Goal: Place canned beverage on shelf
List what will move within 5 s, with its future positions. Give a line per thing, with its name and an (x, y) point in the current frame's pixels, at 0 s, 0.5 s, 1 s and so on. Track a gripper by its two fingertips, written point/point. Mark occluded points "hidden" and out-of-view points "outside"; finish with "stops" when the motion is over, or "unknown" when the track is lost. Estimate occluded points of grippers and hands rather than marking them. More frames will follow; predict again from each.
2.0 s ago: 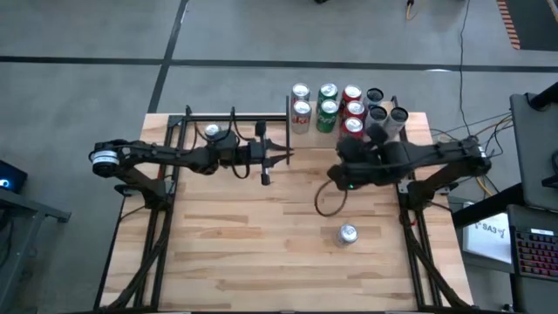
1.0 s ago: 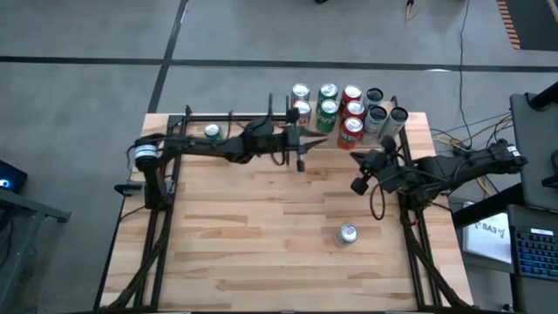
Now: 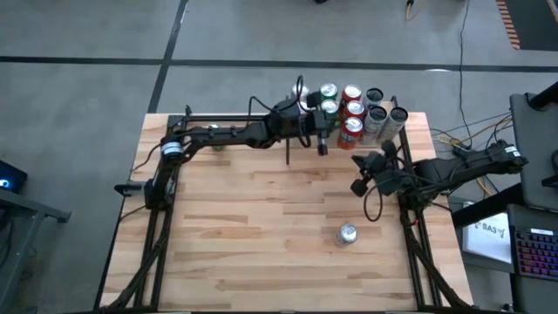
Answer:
robot's left gripper: (347, 120)/(347, 122) (348, 118)/(349, 121) (351, 122)/(351, 124) (352, 124)/(353, 126) (352, 126)/(352, 128) (354, 132)/(354, 135) (351, 127)/(352, 130) (328, 129)/(329, 131) (292, 138)/(292, 141) (284, 141)/(284, 143) (284, 140)/(284, 142)
robot's right gripper: (352, 157)/(352, 157) (352, 159)/(352, 159) (353, 156)/(353, 156) (351, 153)/(351, 153) (348, 144)/(348, 144) (352, 141)/(352, 141) (353, 141)/(353, 141) (346, 143)/(346, 143) (334, 145)/(335, 145) (331, 144)/(331, 144) (327, 139)/(327, 139)

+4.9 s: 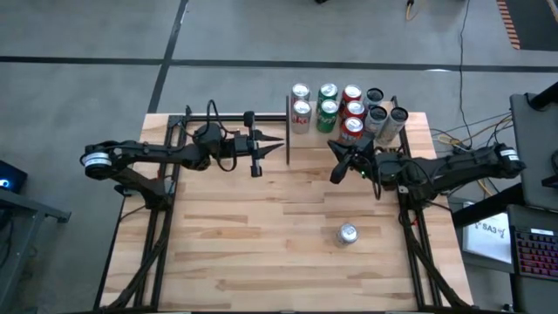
robot's right gripper: (328, 141)/(328, 141) (336, 125)/(336, 125) (350, 119)/(350, 119) (344, 124)/(344, 124) (348, 124)/(348, 124) (349, 123)/(349, 123) (334, 127)/(334, 127) (341, 130)/(341, 130) (343, 129)/(343, 129) (340, 132)/(340, 132) (346, 131)/(346, 131)

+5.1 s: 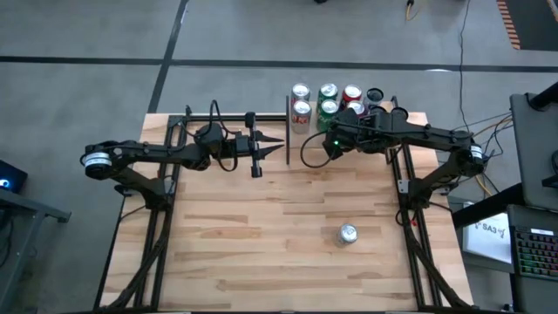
robot's right gripper: (346, 131)/(346, 131) (342, 132)/(342, 132) (353, 138)/(353, 138) (355, 134)/(355, 134) (355, 134)/(355, 134) (355, 133)/(355, 133) (357, 132)/(357, 132) (356, 132)/(356, 132) (356, 131)/(356, 131) (358, 128)/(358, 128) (352, 130)/(352, 130)

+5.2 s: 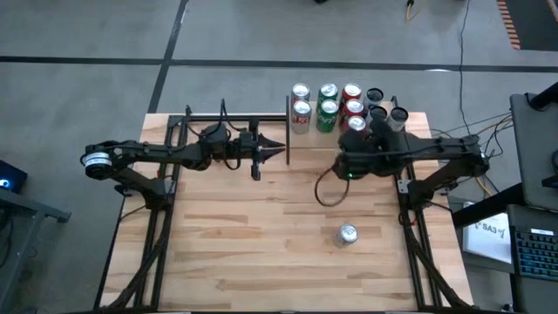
robot's left gripper: (285, 146)/(285, 148) (286, 169)/(287, 171) (271, 180)/(271, 182) (274, 178)/(275, 180) stops
robot's right gripper: (349, 139)/(349, 139) (336, 179)/(336, 179) (347, 191)/(347, 191) (345, 203)/(346, 199) (346, 222)/(346, 206) (351, 234)/(351, 219) (348, 235)/(349, 218) (349, 243)/(350, 226) (350, 242)/(351, 225) (349, 237)/(351, 219) (348, 236)/(352, 217)

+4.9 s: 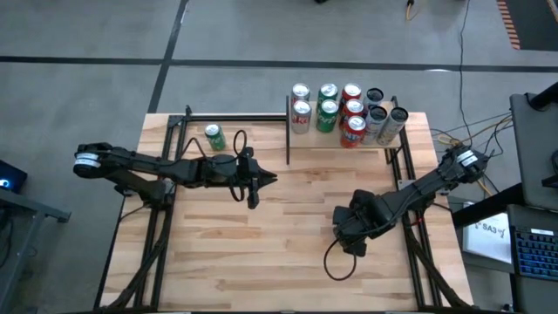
robot's left gripper: (277, 177)/(277, 179) (277, 177)/(277, 179) (277, 177)/(277, 179) (277, 177)/(277, 179) (277, 176)/(278, 178) (281, 179)/(282, 181) (284, 175)/(285, 180) (290, 176)/(292, 194) (289, 171)/(292, 191) (288, 172)/(292, 189) (293, 174)/(297, 196)
robot's right gripper: (349, 235)/(352, 217) (351, 240)/(354, 220) (348, 240)/(355, 221) (345, 241)/(353, 222) (342, 244)/(350, 226) (338, 246)/(343, 228) (332, 230)/(334, 213) (303, 198)/(308, 181) (291, 186)/(298, 170) (286, 187)/(292, 170) (280, 190)/(287, 174)

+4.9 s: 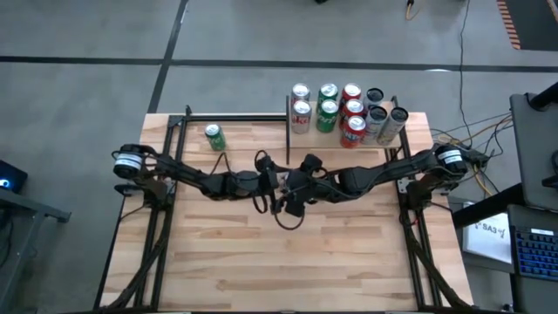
silver soda can: (285, 181) (285, 183) (279, 185) (262, 191) (260, 189) (258, 188) (260, 187) (260, 186) (266, 177) (279, 167) (295, 159)
robot's left gripper: (291, 170)/(297, 193) (294, 176)/(297, 193) (286, 179)/(290, 197) (270, 184)/(270, 204) (262, 181)/(263, 200) (265, 179)/(268, 197) (268, 175)/(271, 195) (271, 177)/(274, 197) (269, 172)/(274, 195) (260, 157)/(271, 177) (256, 151)/(265, 170)
robot's right gripper: (281, 188)/(288, 173) (280, 191)/(287, 173) (284, 189)/(289, 167) (276, 197)/(277, 174) (268, 200)/(270, 177) (264, 199)/(266, 176) (260, 197)/(263, 174) (255, 195)/(258, 176) (259, 186)/(264, 166) (277, 159)/(286, 140) (289, 155)/(299, 140)

